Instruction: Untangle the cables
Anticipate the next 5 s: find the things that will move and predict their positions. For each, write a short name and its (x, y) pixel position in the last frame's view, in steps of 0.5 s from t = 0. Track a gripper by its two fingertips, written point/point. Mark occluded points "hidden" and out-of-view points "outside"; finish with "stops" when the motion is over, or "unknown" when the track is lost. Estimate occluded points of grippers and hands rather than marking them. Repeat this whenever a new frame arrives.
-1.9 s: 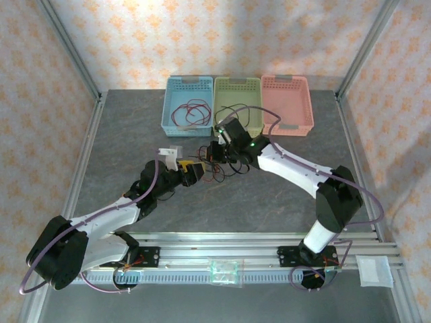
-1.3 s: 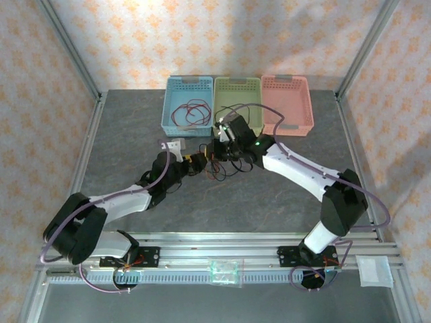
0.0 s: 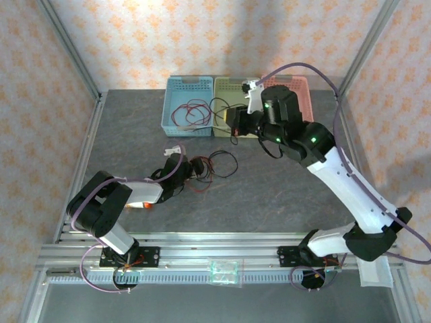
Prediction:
black cable: (224, 119) (244, 114) (244, 112) (245, 112) (235, 110) (236, 112) (232, 112) stops
robot's left gripper: (187, 166)/(200, 162) (181, 170)/(203, 166) (163, 152)/(187, 149) (176, 138)/(199, 135) (188, 121)/(209, 118) (185, 117)/(205, 113) (187, 123)/(207, 119) (177, 140)/(197, 140) (186, 168)/(204, 169) (193, 172)/(210, 172) (195, 170)/(213, 170)
robot's right gripper: (226, 113)/(226, 113) (248, 108)/(248, 108) (247, 104)/(247, 104) (247, 102)/(247, 102) (240, 87)/(240, 87) (241, 85)/(243, 85) (237, 90)/(243, 91) (225, 106)/(231, 106) (232, 155)/(236, 155) (235, 161)/(240, 162) (235, 163)/(241, 164)

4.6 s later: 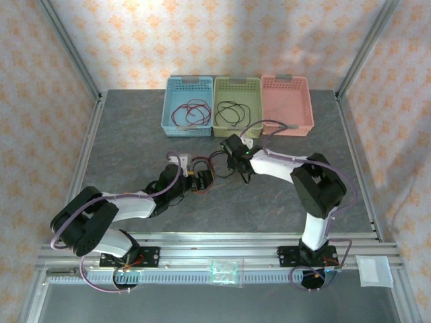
black cable: (222, 164) (222, 164) (222, 164) (222, 162) (225, 157) (227, 152) (227, 150) (223, 152) (221, 147) (219, 141) (219, 140)
coiled black cable: (202, 170) (202, 170) (202, 170) (205, 170) (211, 169) (218, 168) stops
red cable: (200, 174) (200, 174) (200, 174) (202, 174) (208, 172) (215, 170) stops
robot's left gripper: (194, 173)/(211, 172) (195, 170)/(213, 170) (195, 168)/(213, 170) (195, 168)/(213, 170) (195, 162)/(215, 164) (198, 150)/(216, 154) (208, 146)/(222, 152) (217, 145)/(221, 146) (216, 135)/(217, 135) (213, 135)/(214, 135) (213, 133)/(214, 134)
robot's right gripper: (235, 162)/(241, 163) (234, 163)/(240, 165) (233, 165)/(240, 166) (235, 165)/(235, 165) (246, 161)/(246, 161) (249, 142)/(249, 142) (237, 146)/(237, 146) (235, 148)/(235, 148) (235, 138)/(251, 135) (233, 130)/(252, 125) (226, 143)/(238, 138)

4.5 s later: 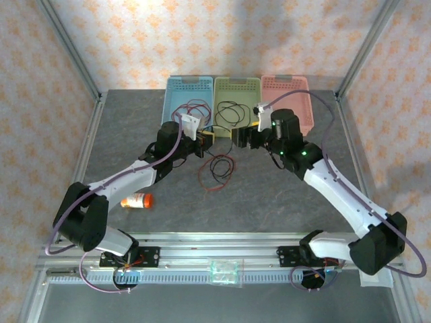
black cable: (219, 141) (219, 140) (222, 136) (230, 111) (232, 91) (234, 103) (236, 114) stops
robot's left gripper: (213, 135)/(214, 135) (213, 133)/(214, 134) (212, 134)/(213, 135) (195, 124)/(207, 126) (198, 108)/(211, 109) (200, 108)/(212, 108) (203, 126)/(215, 126) (197, 146)/(208, 147) (195, 166)/(204, 167) (195, 170)/(205, 172) (196, 171)/(206, 173)
robot's right gripper: (233, 131)/(251, 125) (226, 143)/(238, 138) (231, 139)/(231, 138) (243, 110)/(243, 110) (240, 87)/(240, 87) (237, 99)/(238, 100) (241, 103)/(252, 107) (240, 110)/(250, 111) (235, 145)/(242, 146) (238, 148)/(245, 149) (239, 148)/(246, 149)

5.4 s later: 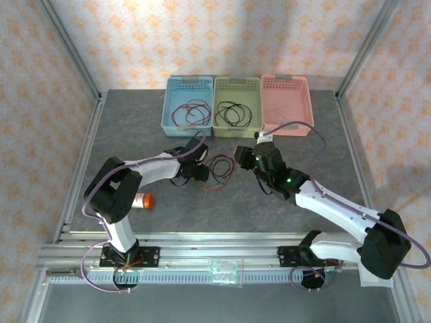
red cable: (217, 172) (217, 172) (216, 169) (217, 160) (218, 149) (210, 128) (192, 116) (187, 101) (187, 88) (190, 95) (189, 107)
robot's left gripper: (196, 173)/(205, 175) (198, 175)/(200, 175) (200, 166)/(200, 166) (202, 157)/(202, 157) (205, 144)/(205, 144) (193, 122)/(193, 122) (174, 112)/(174, 112) (172, 96)/(172, 96) (177, 80)/(177, 80) (177, 90)/(181, 90) (169, 102)/(184, 100)
robot's right gripper: (239, 148)/(246, 149) (238, 148)/(246, 149) (229, 155)/(242, 156) (222, 164)/(241, 166) (215, 159)/(233, 164) (222, 162)/(240, 167) (240, 143)/(258, 151) (228, 132)/(250, 134) (227, 130)/(250, 132) (229, 134)/(251, 136) (237, 151)/(257, 154)

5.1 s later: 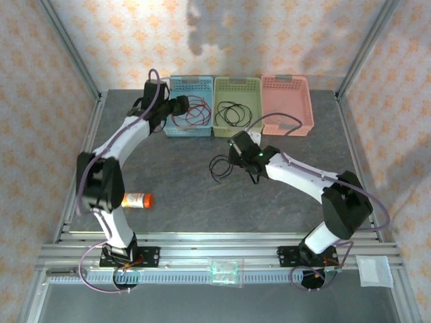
coiled black cable: (221, 168) (221, 168) (221, 168) (221, 168) (221, 168) (220, 168) (222, 166) (227, 161) (233, 143) (237, 117) (238, 106)
robot's left gripper: (169, 104)/(185, 102) (170, 150)/(185, 148) (170, 164)/(182, 160) (166, 161)/(176, 156) (167, 162)/(177, 157) (167, 162)/(178, 157) (175, 163)/(186, 159) (184, 161)/(195, 159) (191, 137)/(203, 135) (199, 114)/(214, 111) (203, 104)/(221, 100)
robot's right gripper: (235, 155)/(253, 157) (226, 161)/(235, 163) (214, 162)/(222, 164) (212, 163)/(217, 165) (212, 164)/(216, 165) (215, 165)/(216, 165) (219, 165)/(219, 165) (221, 151)/(221, 151) (229, 132)/(229, 132) (237, 105)/(237, 105) (240, 92)/(240, 92)

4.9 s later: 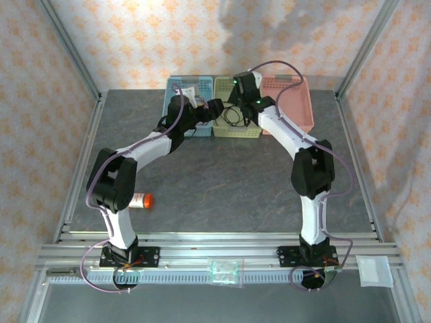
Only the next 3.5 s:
robot's left gripper: (203, 105)/(221, 101) (203, 106)/(220, 102) (199, 112)/(217, 108) (180, 127)/(200, 125) (144, 151)/(168, 146) (119, 154)/(144, 149) stops
robot's right gripper: (240, 94)/(240, 94) (234, 89)/(240, 91) (230, 93)/(243, 97) (243, 98)/(264, 106) (271, 135)/(293, 143) (296, 150)/(319, 158) (293, 147)/(316, 153) (293, 146)/(315, 152)

